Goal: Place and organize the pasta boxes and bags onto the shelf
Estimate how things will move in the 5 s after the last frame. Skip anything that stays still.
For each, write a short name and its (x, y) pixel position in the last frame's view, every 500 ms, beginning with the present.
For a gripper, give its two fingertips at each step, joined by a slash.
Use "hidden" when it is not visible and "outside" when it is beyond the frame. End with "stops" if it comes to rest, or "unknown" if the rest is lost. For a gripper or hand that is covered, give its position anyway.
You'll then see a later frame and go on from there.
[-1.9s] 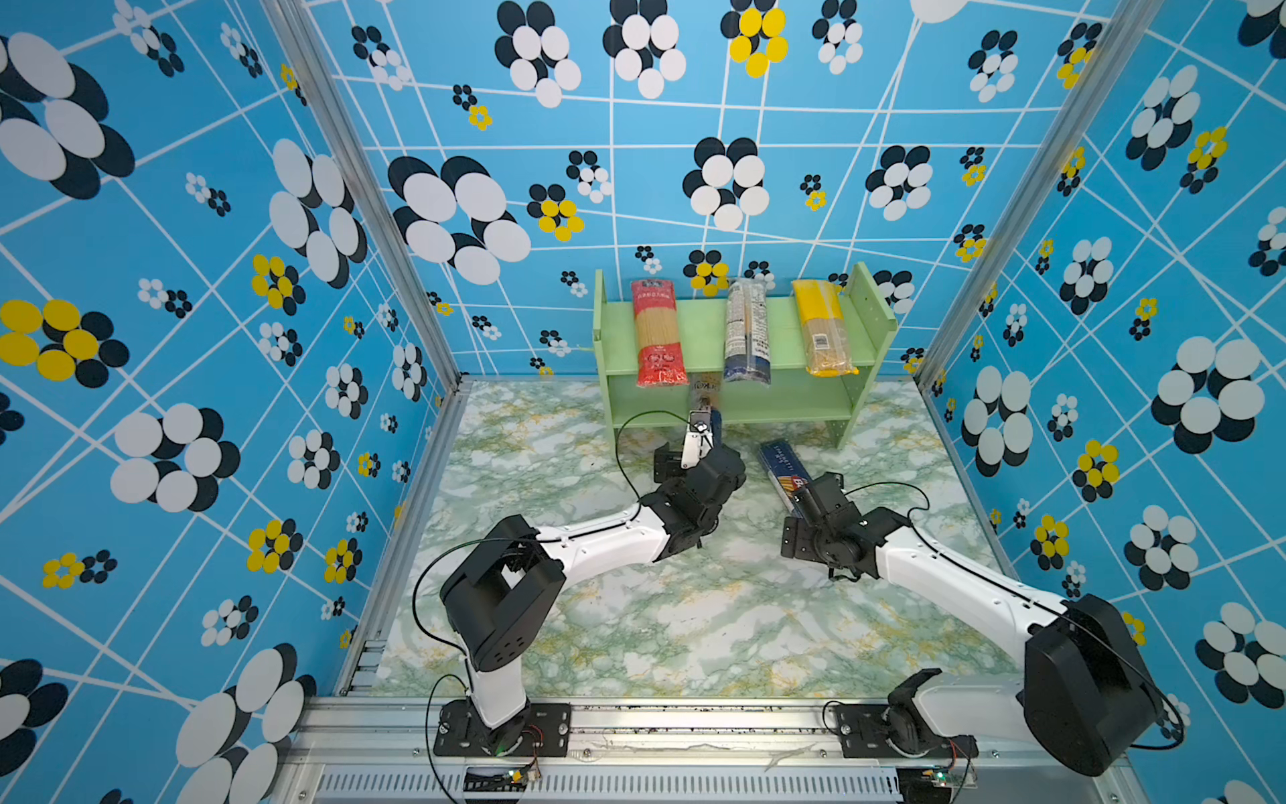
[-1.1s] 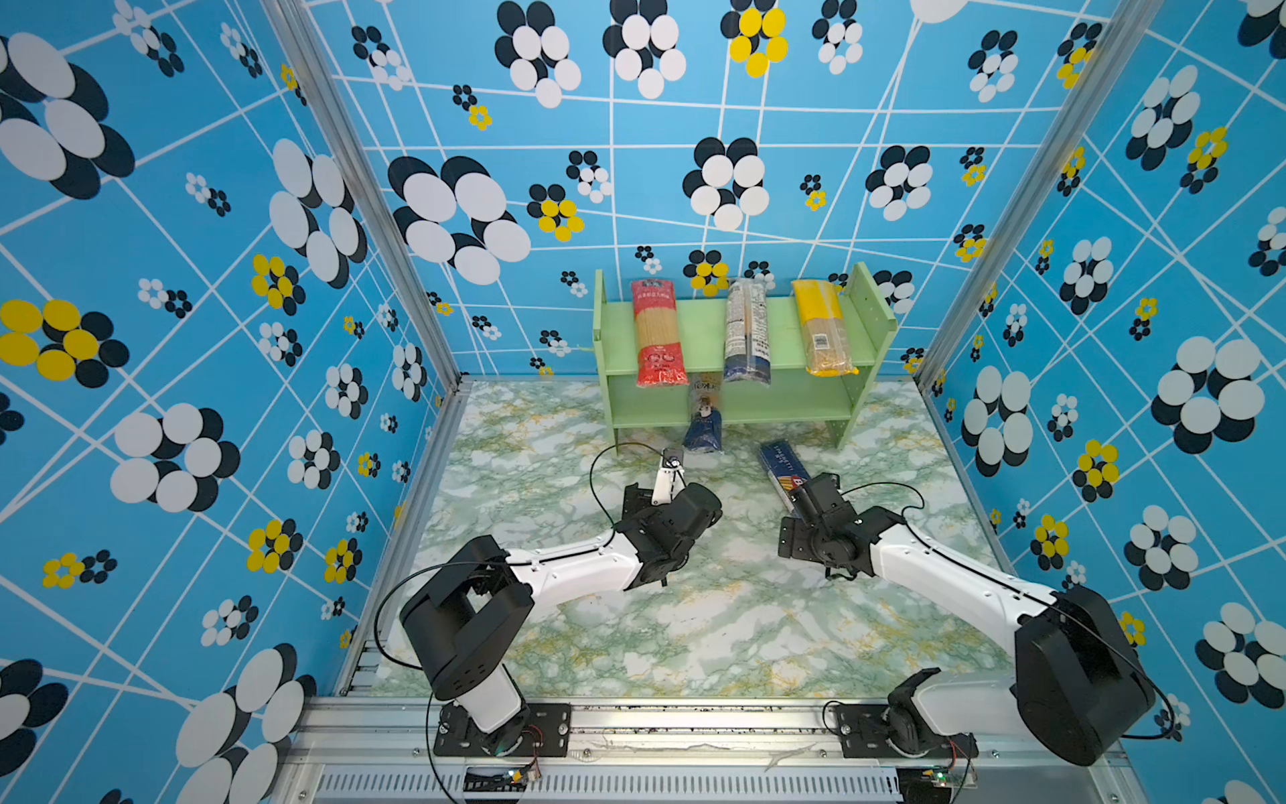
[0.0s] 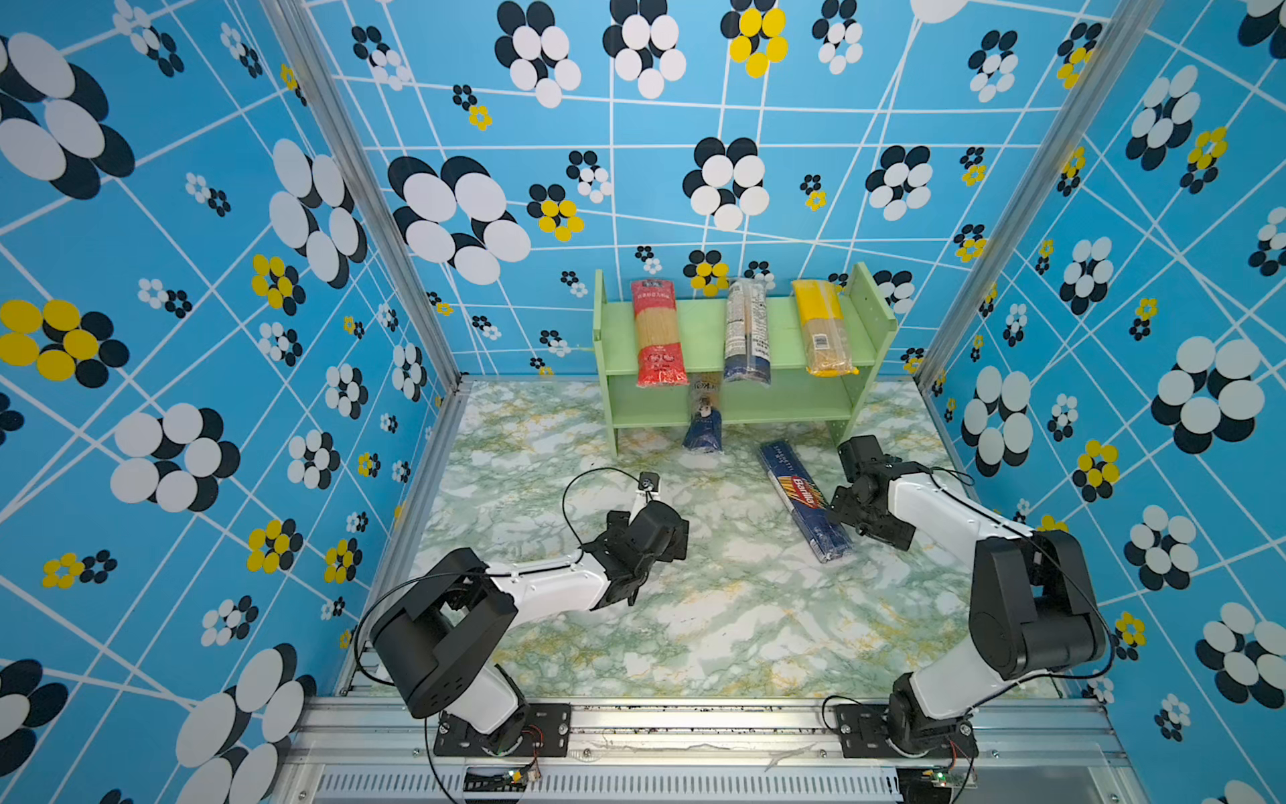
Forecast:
robot's right gripper: (844, 518)/(894, 536) (825, 526)/(875, 540) (804, 524)/(853, 536) (768, 533)/(815, 536) (770, 528)/(817, 532) (773, 526)/(820, 531) (770, 524)/(817, 530) (762, 532)/(807, 538) (757, 530)/(799, 535) (762, 531)/(799, 535) (769, 532)/(794, 534)

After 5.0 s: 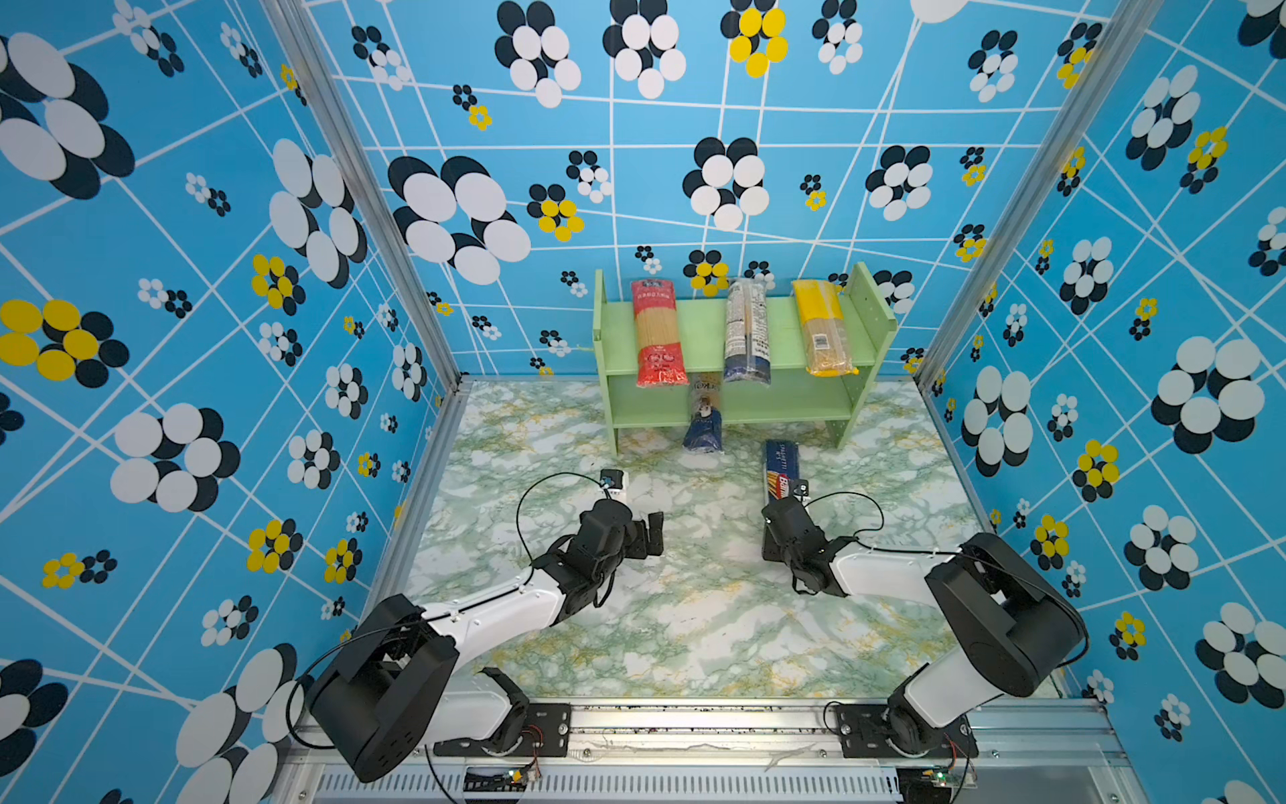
dark blue spaghetti box: (784, 500) (785, 502) (790, 511) (799, 519) (806, 510) (806, 486) (805, 467) (800, 448) (796, 430) (792, 418) (788, 411)
robot's right gripper: (769, 532)/(794, 534) (772, 534)/(792, 536) (779, 542)/(797, 543) (794, 553)/(812, 553) (800, 540)/(818, 540) (801, 523)/(821, 523) (800, 504)/(819, 502) (800, 477)/(819, 476) (790, 462)/(808, 461) (783, 455)/(801, 455) (780, 448)/(798, 448)

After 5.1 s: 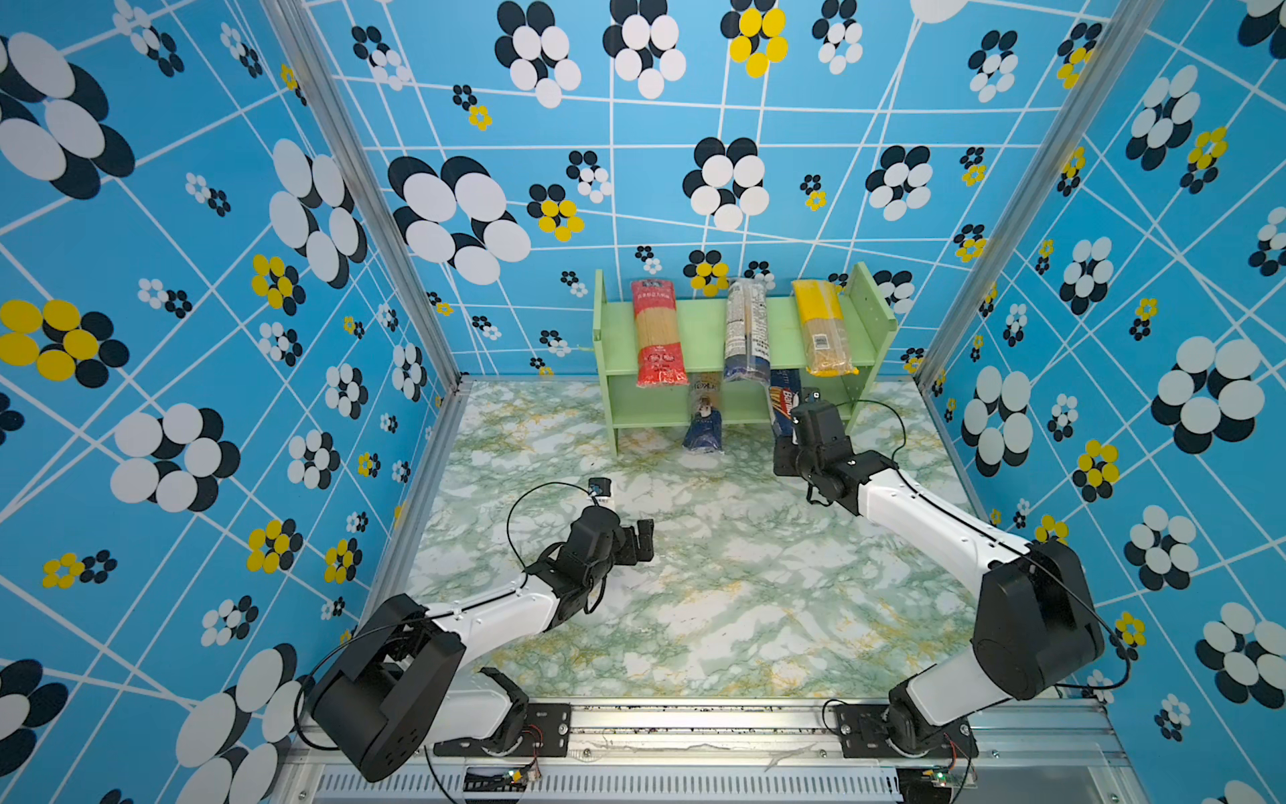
dark blue spaghetti box: (788, 410) (783, 400) (781, 395) stops
robot's right gripper: (780, 445)/(797, 446) (775, 436)/(792, 437) (774, 426)/(790, 427) (771, 425)/(787, 426) (770, 420)/(787, 421) (770, 416)/(786, 417) (769, 419)/(785, 419) (767, 414)/(790, 415) (763, 413)/(793, 415) (760, 412)/(799, 413) (764, 426)/(805, 421)

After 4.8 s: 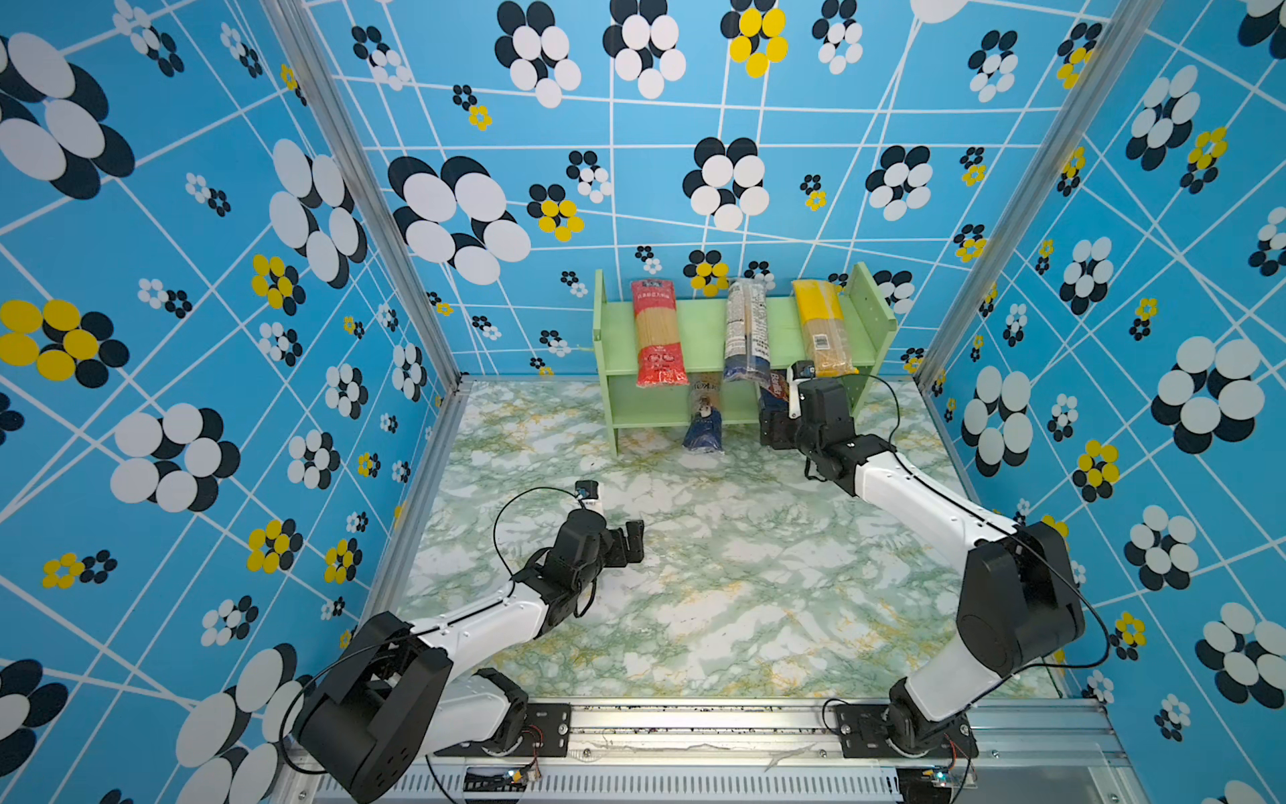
robot's left gripper: (597, 526)/(642, 525) (596, 518)/(643, 517) (595, 510)/(642, 509) (588, 488)/(638, 492) (562, 468)/(613, 475) (529, 466)/(578, 468) (519, 475)/(567, 476) (518, 484)/(565, 484) stops
robot's right gripper: (761, 416)/(801, 414) (769, 456)/(811, 447) (785, 516)/(827, 505) (798, 522)/(841, 513) (841, 502)/(888, 505) (849, 490)/(896, 495) stops

